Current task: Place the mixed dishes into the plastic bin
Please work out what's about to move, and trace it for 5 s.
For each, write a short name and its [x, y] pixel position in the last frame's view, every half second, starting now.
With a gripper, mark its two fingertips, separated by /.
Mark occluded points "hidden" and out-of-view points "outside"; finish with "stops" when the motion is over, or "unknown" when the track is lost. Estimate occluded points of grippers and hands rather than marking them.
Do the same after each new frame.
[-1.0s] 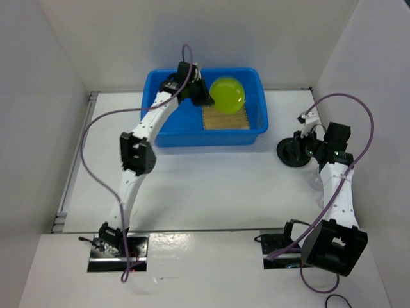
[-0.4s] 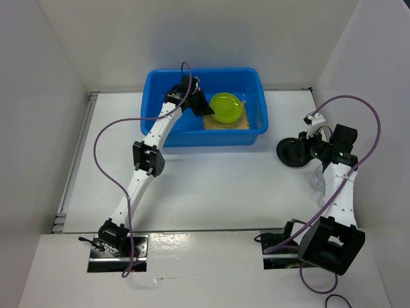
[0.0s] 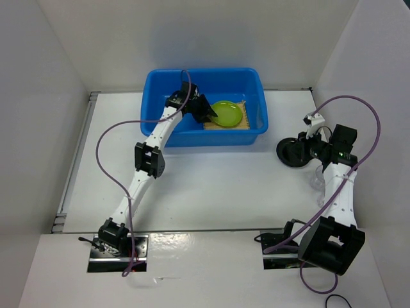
black plate: [293, 152] [293, 152] [293, 152] [293, 152] [293, 152] [287, 152] [278, 153] [292, 142] [280, 96] [263, 96] [245, 103]
robot's left gripper: [210, 121]/[217, 116] [204, 96]/[220, 89] [183, 97]/[207, 96] [143, 127]/[166, 126] [134, 145]/[156, 144] [130, 149]/[153, 148] [131, 149]/[153, 148] [131, 148]/[153, 147] [132, 148]/[154, 146] [129, 148]/[151, 146] [128, 150]/[151, 148]
robot's right gripper: [290, 148]/[292, 147] [290, 152]/[298, 150] [292, 158]/[304, 159] [299, 154]/[313, 157] [300, 154]/[311, 156] [296, 148]/[299, 149] [292, 151]/[292, 151] [307, 137]/[307, 137] [301, 92]/[301, 92] [256, 84]/[256, 84] [245, 96]/[245, 96]

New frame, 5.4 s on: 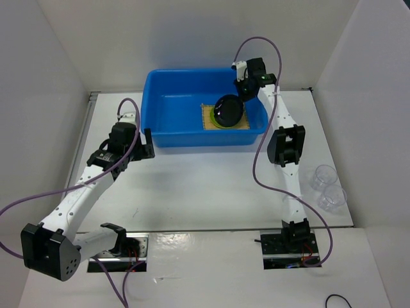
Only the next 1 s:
robot's left gripper: [129, 151]/[151, 149] [129, 151]/[151, 149] [204, 144]/[220, 145]
robot's right gripper: [239, 100]/[240, 100] [249, 100]/[261, 94] [298, 149]/[315, 146]

